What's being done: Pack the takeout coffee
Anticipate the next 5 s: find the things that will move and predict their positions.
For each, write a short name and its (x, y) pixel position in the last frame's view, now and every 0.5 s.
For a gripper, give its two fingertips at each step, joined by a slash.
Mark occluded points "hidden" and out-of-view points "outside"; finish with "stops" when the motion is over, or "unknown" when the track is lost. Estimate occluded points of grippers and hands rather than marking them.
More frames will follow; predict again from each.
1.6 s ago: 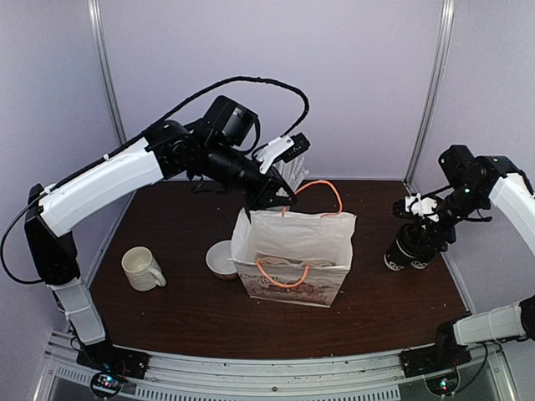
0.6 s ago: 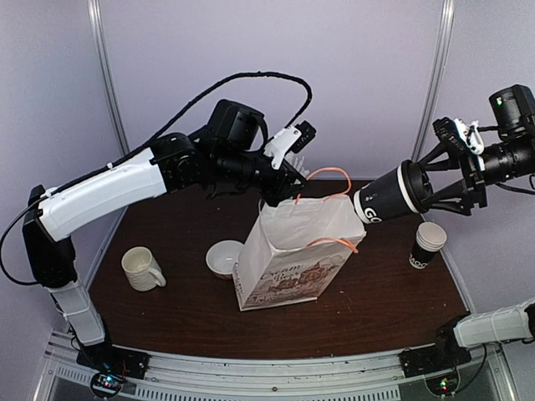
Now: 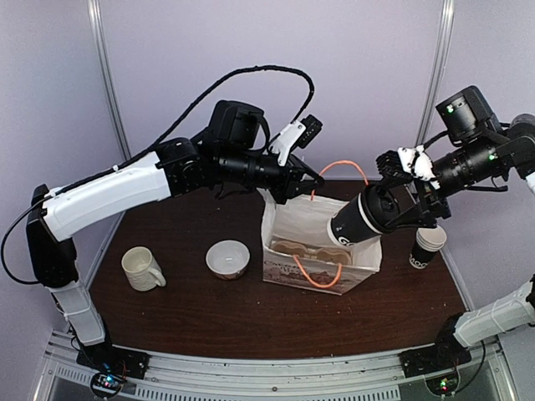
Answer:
white paper bag with orange handles: (319, 243) (318, 266) (317, 279) (317, 278) (316, 277) (318, 279) (322, 284) (324, 287) (321, 283) (317, 279) (317, 278)
black lidded coffee cup: (364, 216) (363, 249) (360, 268) (354, 269) (347, 270) (342, 273) (338, 277) (335, 278) (329, 275) stops
brown cardboard cup carrier: (310, 258) (314, 270) (315, 277) (311, 277) (307, 277) (307, 278) (308, 281) (308, 282) (304, 279) (301, 276) (300, 275)
robot's left gripper: (322, 183)/(322, 183) (320, 178)/(328, 187) (316, 176)/(330, 193) (300, 162)/(318, 179) (296, 166)/(314, 183) (298, 187)/(315, 205) (299, 200)/(315, 217) (305, 212)/(319, 228) (306, 217)/(319, 233) (303, 221)/(316, 236) (288, 218)/(303, 232)
robot's right gripper: (387, 225)/(379, 189) (373, 257)/(364, 222) (381, 287)/(368, 253) (369, 283)/(358, 250) (358, 285)/(348, 254) (351, 290)/(341, 260) (354, 296)/(344, 268) (349, 297)/(340, 268) (345, 293)/(337, 264) (338, 289)/(331, 260) (340, 291)/(333, 262)

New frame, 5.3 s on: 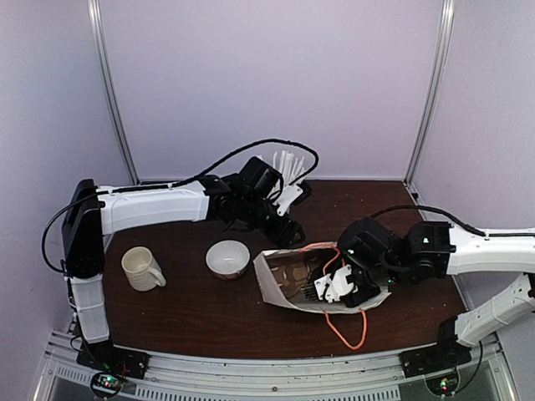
white paper bag with orange handles: (318, 278) (317, 276) (320, 278) (329, 289) (330, 288) (327, 283) (326, 283) (325, 281) (319, 272) (311, 261) (305, 256)
black lidded coffee cup: (328, 272) (329, 274) (332, 276) (340, 282) (341, 280) (339, 272) (340, 268) (332, 271) (318, 269) (308, 260) hidden
brown cardboard cup carrier: (299, 274) (299, 273) (304, 276) (315, 285) (317, 285) (314, 279) (313, 278) (311, 279) (305, 278) hidden hidden
robot's left gripper: (290, 226)/(304, 240) (292, 228)/(306, 241) (301, 229)/(314, 241) (299, 232)/(311, 244) (298, 237)/(309, 249) (302, 242)/(311, 255) (305, 246)/(313, 258) (306, 246)/(314, 258) (300, 244)/(309, 254) (264, 221)/(276, 230) (253, 213)/(267, 223)
robot's right gripper: (339, 293)/(331, 263) (341, 296)/(329, 267) (348, 298)/(336, 269) (355, 301)/(345, 271) (357, 299)/(349, 269) (353, 291)/(345, 262) (356, 282)/(350, 253) (350, 282)/(343, 253) (341, 278)/(335, 250) (329, 271)/(322, 244) (321, 265)/(312, 241)

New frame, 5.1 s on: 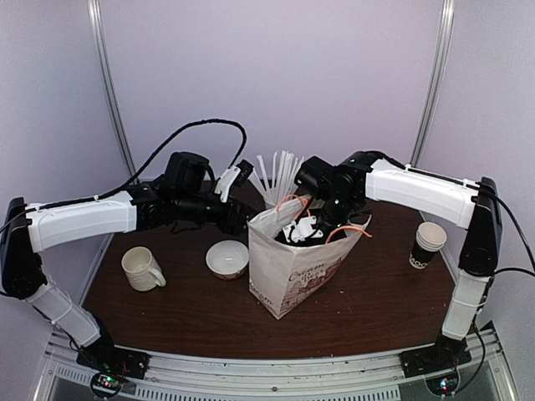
white paper bag with orange handles: (303, 255) (304, 259) (308, 263) (311, 261) (318, 266) (331, 279) (320, 259) (314, 253) (311, 253) (306, 249) (295, 249)
black lidded coffee cup: hidden hidden hidden hidden hidden hidden (316, 257) (314, 252) (311, 252) (305, 248) (298, 250)
robot's left gripper: (252, 212)/(265, 221) (248, 213)/(262, 221) (244, 212)/(257, 221) (263, 188)/(274, 198) (281, 208)/(292, 216) (289, 216)/(289, 216) (282, 205)/(291, 212) (271, 186)/(284, 198) (297, 185)/(307, 192) (299, 187)/(299, 187) (278, 181)/(287, 186)
robot's right gripper: (320, 265)/(311, 242) (319, 266)/(311, 244) (325, 277)/(313, 246) (328, 269)/(317, 236) (330, 273)/(320, 240) (335, 275)/(320, 242) (328, 261)/(315, 225) (326, 265)/(314, 230) (326, 266)/(313, 231) (324, 246)/(312, 208) (334, 198)/(327, 156)

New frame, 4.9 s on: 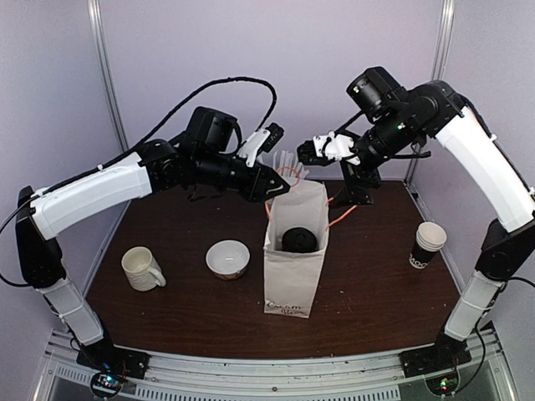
robot's left gripper: (281, 185)/(288, 189) (236, 134)/(250, 138) (225, 168)/(239, 167) (237, 174)/(246, 173) (244, 174)/(248, 174) (245, 174)/(245, 174) (239, 157)/(239, 157) (245, 160)/(246, 160) (241, 163)/(249, 162) (229, 170)/(238, 169) (241, 179)/(249, 178)
robot's right gripper: (332, 206)/(324, 164) (348, 152)/(354, 122) (367, 179)/(382, 163) (366, 187)/(381, 171) (366, 188)/(380, 172) (363, 189)/(377, 174) (363, 190)/(377, 174) (362, 191)/(375, 176) (360, 194)/(373, 180) stops

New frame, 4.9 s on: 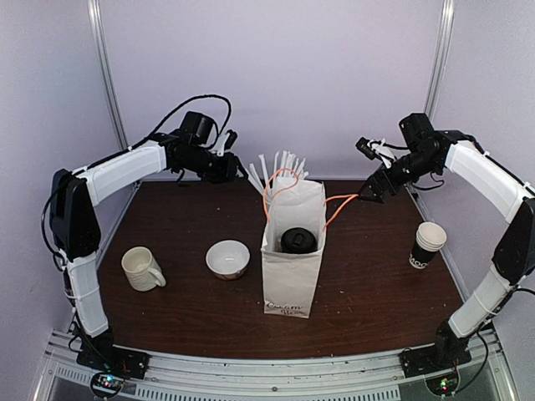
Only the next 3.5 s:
white paper-wrapped straw: (264, 194) (265, 195) (265, 195) (258, 176) (233, 107) (274, 136) (285, 181) (269, 208)
robot's left gripper: (239, 179)/(248, 178) (247, 178)/(250, 178) (249, 179)/(249, 179) (243, 152)/(243, 152) (206, 93)/(206, 93) (233, 107)/(233, 107) (253, 153)/(253, 153) (278, 173)/(286, 175)
robot's right gripper: (357, 196)/(371, 182) (357, 196)/(371, 182) (357, 196)/(371, 183) (357, 197)/(370, 183) (357, 197)/(370, 183) (358, 196)/(372, 181) (360, 195)/(373, 180) (369, 159)/(386, 143)

